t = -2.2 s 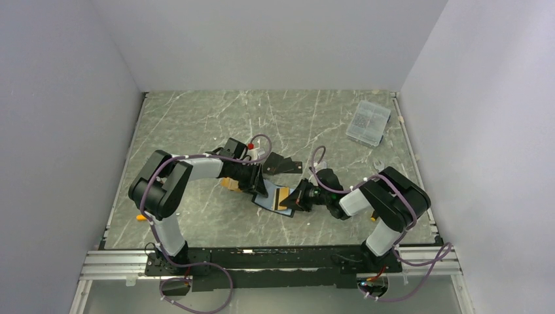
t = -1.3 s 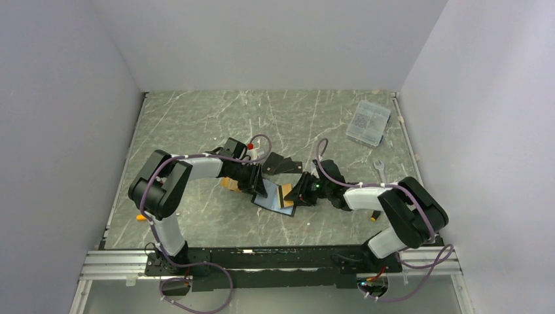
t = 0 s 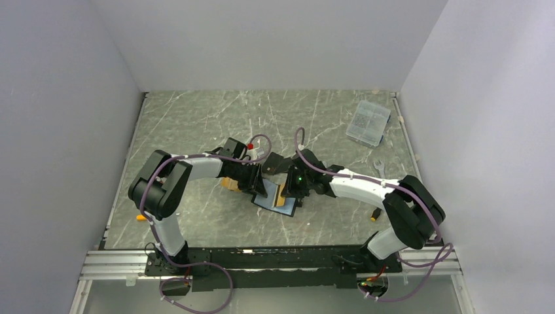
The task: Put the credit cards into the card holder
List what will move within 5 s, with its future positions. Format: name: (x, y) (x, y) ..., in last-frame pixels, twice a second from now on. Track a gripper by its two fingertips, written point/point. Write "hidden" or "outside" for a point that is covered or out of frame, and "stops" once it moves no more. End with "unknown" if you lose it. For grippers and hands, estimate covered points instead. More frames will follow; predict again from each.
orange card with black stripe: (280, 196) (280, 198) (281, 203) (280, 203) (280, 202) (279, 201) (278, 198) (277, 197) (276, 199) (270, 198) (266, 199)
robot's right gripper: (282, 194)/(285, 194) (284, 197)/(284, 197) (283, 203)/(284, 203) (284, 204)/(284, 204) (284, 203)/(284, 203) (284, 201)/(284, 201) (285, 194)/(285, 194) (281, 200)/(281, 200) (278, 200)/(278, 200) (272, 198)/(274, 199) (263, 196)/(271, 199)

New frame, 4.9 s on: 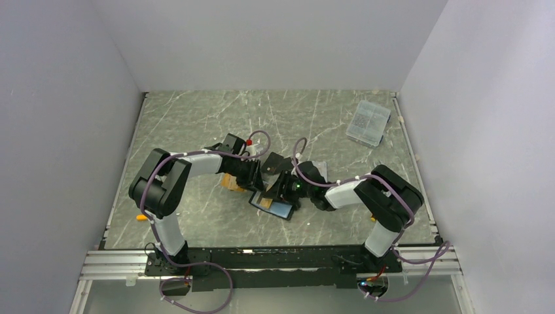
robot's left gripper: (262, 192)/(266, 192) (263, 193)/(265, 192) (261, 195)/(267, 194) (263, 194)/(265, 194) (257, 190)/(260, 190) (258, 185)/(265, 188) (261, 184)/(268, 188) (272, 186)/(278, 190) (283, 203)/(287, 205) (279, 202)/(281, 203) (272, 196)/(274, 198)
robot's right gripper: (264, 196)/(271, 200) (265, 198)/(273, 201) (263, 198)/(272, 201) (260, 197)/(271, 199) (280, 189)/(296, 193) (288, 201)/(303, 204) (294, 201)/(300, 202) stops

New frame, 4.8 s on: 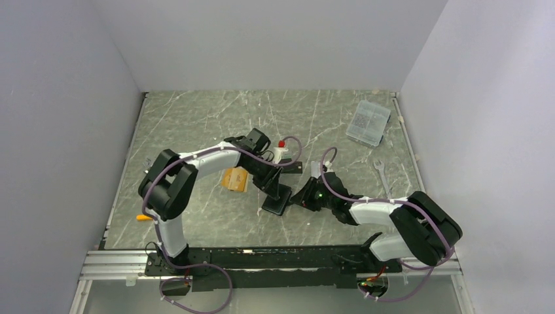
robot's left gripper: (276, 197)/(278, 199) (272, 206)/(273, 208) (273, 207)/(274, 210) (249, 162)/(260, 181) (250, 186)/(252, 196) (265, 200)/(265, 204) (275, 205)/(274, 209) (279, 198)/(278, 208) (285, 205)/(282, 219) stops
robot's right gripper: (292, 198)/(296, 201) (293, 199)/(297, 201) (293, 196)/(302, 200) (293, 191)/(307, 196) (296, 190)/(308, 194) (288, 189)/(303, 193) (290, 192)/(302, 195) (298, 189)/(305, 190) (303, 189)/(304, 189) (304, 196)/(304, 196) (301, 197)/(303, 198)

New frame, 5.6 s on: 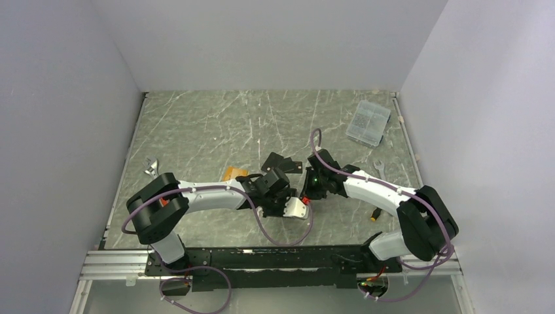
robot's right gripper: (301, 196)/(303, 196) (301, 196)/(303, 196) (301, 195)/(303, 195) (303, 196)/(303, 196) (296, 196)/(296, 196) (290, 197)/(291, 197) (289, 197)/(289, 197) (288, 197)/(288, 197) (291, 200)/(291, 200) (291, 198)/(296, 200) (297, 199)/(307, 202)

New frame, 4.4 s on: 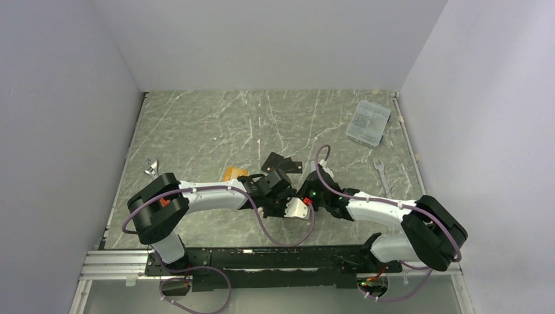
robot's right gripper: (291, 200)/(294, 202) (297, 198)/(307, 201) (289, 197)/(300, 198) (294, 201)/(296, 201) (295, 201)/(295, 201) (292, 202)/(292, 202) (290, 197)/(290, 197) (285, 196)/(285, 197) stops

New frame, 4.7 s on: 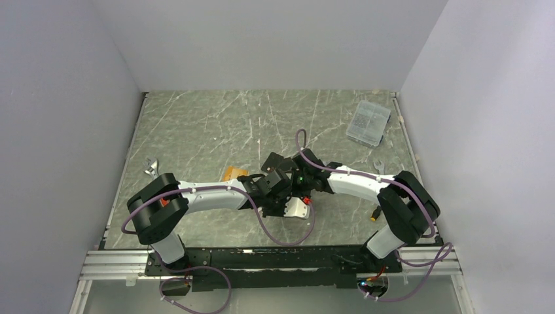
robot's left gripper: (281, 212)/(280, 213) (281, 212)/(280, 213) (281, 212)/(280, 212) (275, 192)/(272, 216) (224, 142)/(235, 167) (177, 142)/(199, 155) (174, 162)/(196, 165) (172, 155)/(195, 159) (169, 153)/(193, 157) (177, 161)/(200, 165) (175, 148)/(199, 152)
robot's right gripper: (285, 199)/(286, 199) (286, 198)/(286, 199) (285, 199)/(285, 199) (285, 198)/(285, 199) (279, 187)/(291, 192) (281, 141)/(302, 143) (358, 168)/(382, 177) (372, 157)/(393, 171) (376, 156)/(397, 171) (372, 154)/(394, 167) (365, 149)/(388, 157)

